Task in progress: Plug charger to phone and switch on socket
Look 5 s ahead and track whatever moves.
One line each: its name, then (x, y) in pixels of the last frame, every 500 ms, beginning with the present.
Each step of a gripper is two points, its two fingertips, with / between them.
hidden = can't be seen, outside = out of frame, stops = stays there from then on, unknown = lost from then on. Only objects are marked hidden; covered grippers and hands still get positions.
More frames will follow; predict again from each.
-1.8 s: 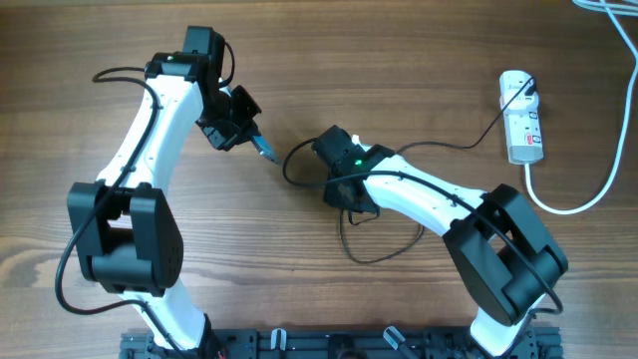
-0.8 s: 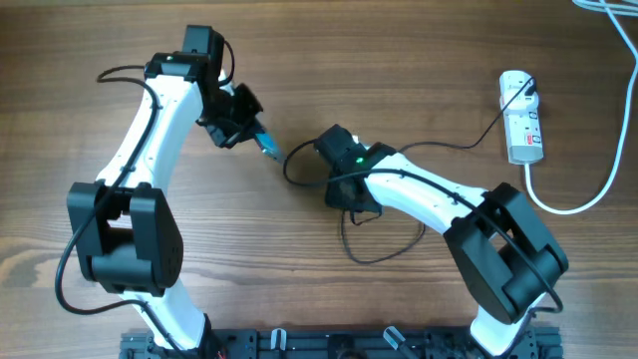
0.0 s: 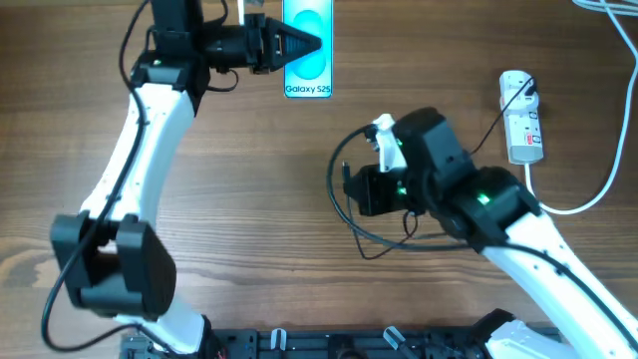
blue-screen smartphone: (308, 44) (341, 68) (340, 81) (347, 90) stops
robot's left gripper: (318, 46)/(318, 45) (349, 68)/(349, 68) (351, 83)/(352, 82) (356, 91)/(356, 91) stops
robot's right gripper: (347, 187)/(348, 187) (364, 196)/(364, 196) (343, 177)/(344, 177) (339, 168)/(340, 167) stops

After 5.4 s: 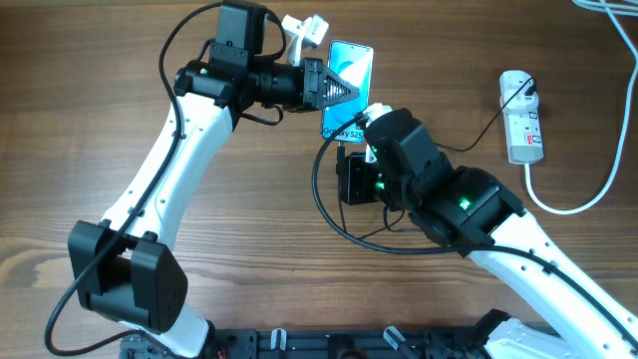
blue-screen smartphone: (347, 91) (347, 90) (347, 90) (346, 88) (344, 85) (343, 82) (343, 88) (348, 101) (355, 111) (349, 102) (339, 89)
black charger cable: (405, 177) (404, 176) (404, 176) (404, 175) (404, 174) (404, 174) (400, 174) (394, 175) (391, 175) (395, 175) (403, 175)
robot's left gripper: (356, 93)/(357, 93) (357, 93)/(357, 93) (356, 93)/(357, 93) (355, 91)/(355, 91) (354, 88)/(355, 88) (353, 86)/(353, 86) (358, 96)/(358, 96) (356, 107)/(356, 107) (365, 115)/(365, 115) (357, 100)/(357, 100) (347, 88)/(347, 88)
robot's right gripper: (340, 167)/(341, 167) (340, 166)/(340, 166) (339, 164)/(340, 164) (338, 160)/(339, 160) (339, 156)/(340, 156) (340, 154)/(341, 153) (341, 124)/(355, 122) (374, 130)/(429, 136) (426, 145)/(479, 165) (389, 163)/(426, 163) (359, 175)/(374, 174)

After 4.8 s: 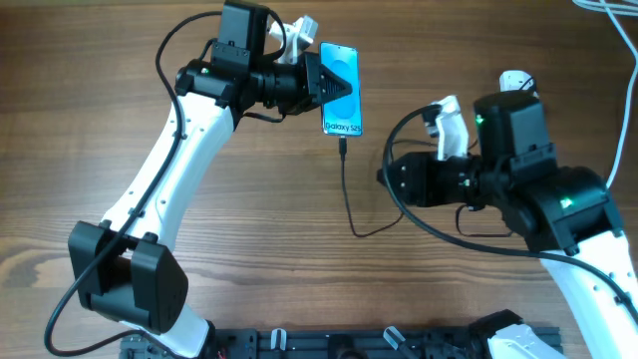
robot's right gripper: (378, 175)/(394, 174) (343, 165)/(358, 163) (342, 158)/(351, 157) (346, 164)/(353, 164) (346, 162)/(351, 161) (348, 163)/(350, 163) (348, 162)/(349, 162) (346, 162)/(347, 162) (344, 160)/(345, 160) (343, 159)/(343, 158) (341, 145)/(354, 144)

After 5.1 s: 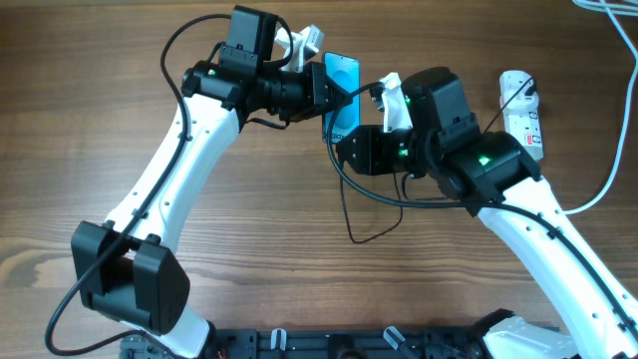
blue-screen smartphone: (341, 98) (340, 112) (352, 106) (353, 103) (342, 116) (332, 129) (327, 141) (322, 150) (319, 153) stops
robot's left gripper: (350, 100)/(350, 100) (349, 113)/(350, 113) (361, 108)/(361, 108) (362, 104)/(362, 104) (341, 106)/(341, 106) (338, 132)/(338, 132) (333, 138)/(333, 138) (329, 152)/(330, 152) (325, 157)/(329, 155) (319, 158)/(333, 154) (301, 159)/(328, 153)
robot's right gripper: (339, 147)/(357, 145) (377, 137)/(421, 147) (409, 141)/(452, 157) (409, 141)/(453, 157) (409, 142)/(453, 159) (409, 143)/(453, 160) (409, 143)/(453, 160) (409, 143)/(453, 160) (409, 143)/(453, 160) (409, 145)/(453, 163) (409, 151)/(454, 168)

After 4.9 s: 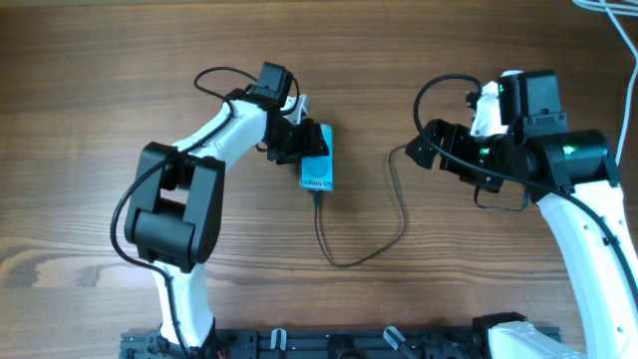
robot's left gripper: (305, 159)/(328, 154) (274, 163)/(314, 153) (200, 114)/(252, 95) stops
robot's right gripper: (409, 150)/(454, 167) (410, 161)/(456, 176) (428, 156)/(477, 176) (579, 72)/(624, 117) (597, 94)/(630, 138) (571, 101)/(608, 137) (558, 108)/(594, 141) (538, 118)/(572, 148) (539, 111)/(571, 142) (538, 114)/(570, 146) (533, 114)/(566, 144)

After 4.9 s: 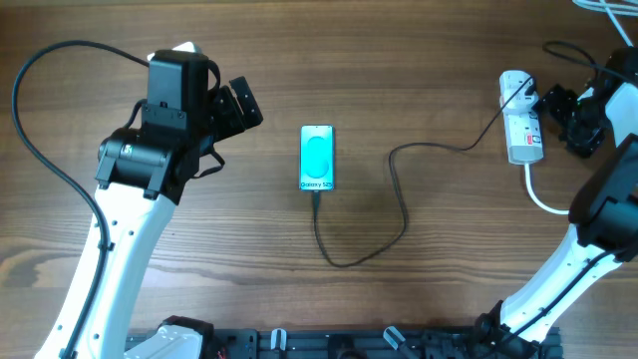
robot's right gripper: (534, 114)/(567, 144) (522, 121)/(555, 152) (580, 108)/(617, 151) (551, 168)/(590, 212) (533, 195)/(570, 238) (537, 192)/(565, 240) (516, 180)/(558, 213) (477, 205)/(524, 210) (459, 191)/(508, 181) (462, 178)/(510, 171) (471, 175)/(521, 175)

